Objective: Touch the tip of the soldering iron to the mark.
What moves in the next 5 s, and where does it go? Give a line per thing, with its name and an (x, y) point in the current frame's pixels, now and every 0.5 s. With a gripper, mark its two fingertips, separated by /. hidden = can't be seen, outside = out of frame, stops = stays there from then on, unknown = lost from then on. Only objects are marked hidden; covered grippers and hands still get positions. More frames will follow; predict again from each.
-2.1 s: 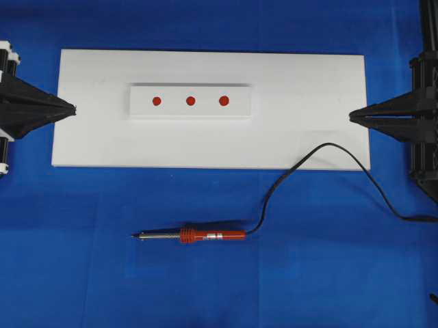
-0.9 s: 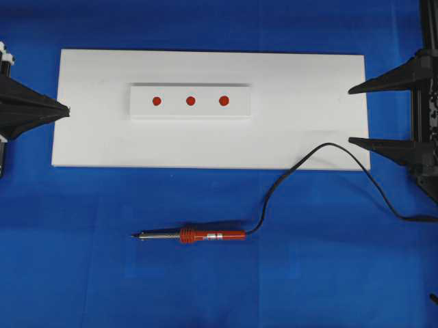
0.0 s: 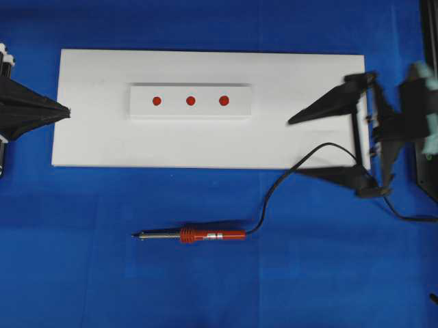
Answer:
red-handled soldering iron: (192, 236) (192, 236) (192, 236) (192, 236) (192, 236) (195, 229) (198, 223) (202, 216) (208, 166) (214, 115) (222, 72)
robot's right gripper: (303, 176)/(297, 117) (249, 234)/(244, 179) (214, 261)/(215, 211) (204, 266)/(207, 220) (201, 244)/(203, 230) (202, 239)/(202, 233) (211, 229)/(211, 222) (221, 217)/(221, 210) (220, 211)/(221, 204) (221, 125)/(222, 119) (229, 72)/(230, 66)

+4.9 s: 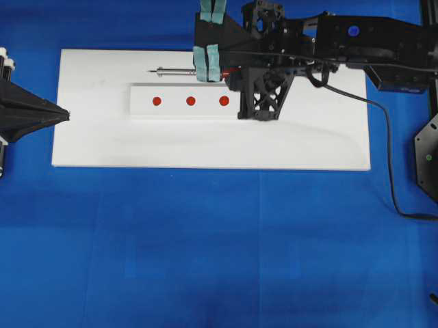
red-handled soldering iron: (219, 72) (239, 76) (258, 79) (254, 79) (243, 84) (226, 92) (214, 97) (214, 95) stops
robot's right gripper: (228, 76)/(229, 70) (236, 72)/(237, 65) (270, 84)/(271, 77) (263, 83)/(264, 76) (254, 86)/(255, 80) (226, 97)/(226, 91) (220, 101)/(221, 95) (221, 99)/(221, 93) stops

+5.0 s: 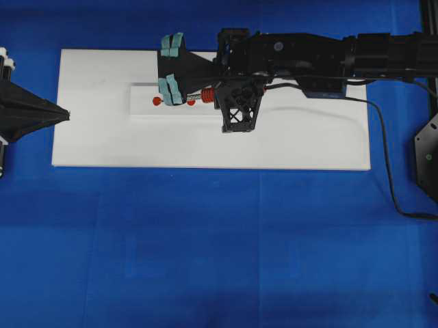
red-handled soldering iron: (216, 94) (218, 73) (224, 63) (231, 65) (263, 70) (270, 72) (263, 78) (252, 88) (249, 91) (248, 93) (249, 87)
robot's right gripper: (224, 98)/(224, 92) (227, 76)/(228, 70) (234, 65)/(235, 59) (243, 69)/(244, 62) (279, 76)/(280, 69) (279, 76)/(280, 69) (271, 82)/(272, 75) (257, 93)/(258, 87) (256, 97)/(256, 91) stops

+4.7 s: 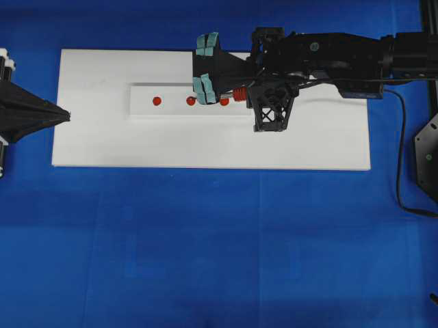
red-handled soldering iron: (248, 93) (250, 82) (253, 71) (255, 60) (273, 64) (296, 69) (299, 75) (291, 84) (284, 94) stops
robot's right gripper: (256, 97)/(257, 91) (256, 97)/(256, 91) (257, 87)/(258, 81) (265, 63)/(266, 56) (279, 67)/(280, 60) (314, 74)/(316, 67) (312, 74)/(313, 67) (302, 87)/(302, 81) (292, 100)/(293, 94) stops

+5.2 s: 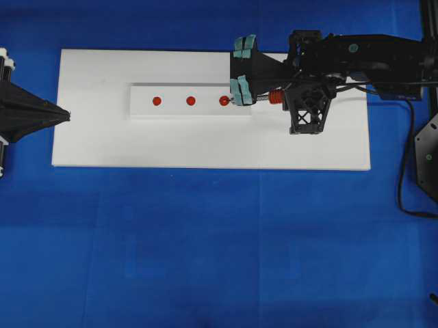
red-handled soldering iron: (283, 96) (283, 95) (291, 76) (301, 64) (299, 76) (302, 136) (313, 204) (295, 222) (252, 221) (215, 218) (199, 220)
robot's right gripper: (293, 100)/(294, 94) (293, 99)/(294, 93) (301, 81)/(302, 74) (311, 68)/(312, 61) (309, 72)/(310, 66) (312, 139)/(314, 132) (324, 212)/(326, 206) (313, 225)/(315, 218) (259, 228)/(260, 221) (212, 222)/(213, 215) (204, 222)/(205, 216)

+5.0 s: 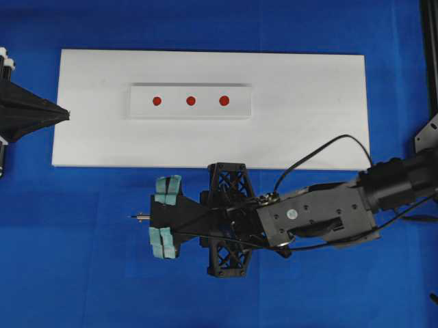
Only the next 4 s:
red-handled soldering iron: (198, 221) (196, 228) (195, 231) stops
robot's right gripper: (204, 223)/(205, 217) (207, 231)/(208, 225) (207, 236)/(207, 230) (207, 234)/(207, 228) (207, 252)/(211, 207) (212, 245)/(217, 196) (234, 227)/(242, 171) (231, 158)/(242, 104) (265, 124)/(279, 70)

